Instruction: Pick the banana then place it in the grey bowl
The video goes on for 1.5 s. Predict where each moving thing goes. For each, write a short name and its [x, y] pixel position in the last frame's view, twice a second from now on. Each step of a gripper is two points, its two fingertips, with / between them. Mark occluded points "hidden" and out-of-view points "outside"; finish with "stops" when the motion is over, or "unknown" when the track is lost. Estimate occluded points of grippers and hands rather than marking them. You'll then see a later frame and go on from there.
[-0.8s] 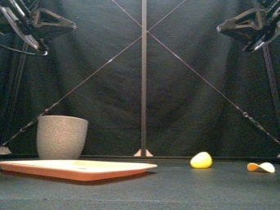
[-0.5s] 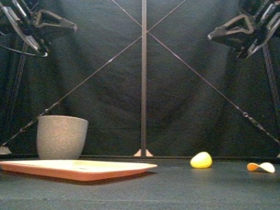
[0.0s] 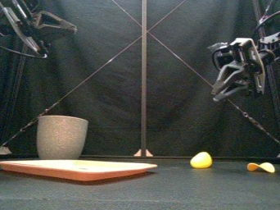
left gripper: [77, 29]/[75, 32] [75, 37]/[73, 39] stops
right gripper: [213, 93]/[214, 100] [213, 94]/[231, 117] [198, 121]/[222, 139] [187, 148]/[215, 158]

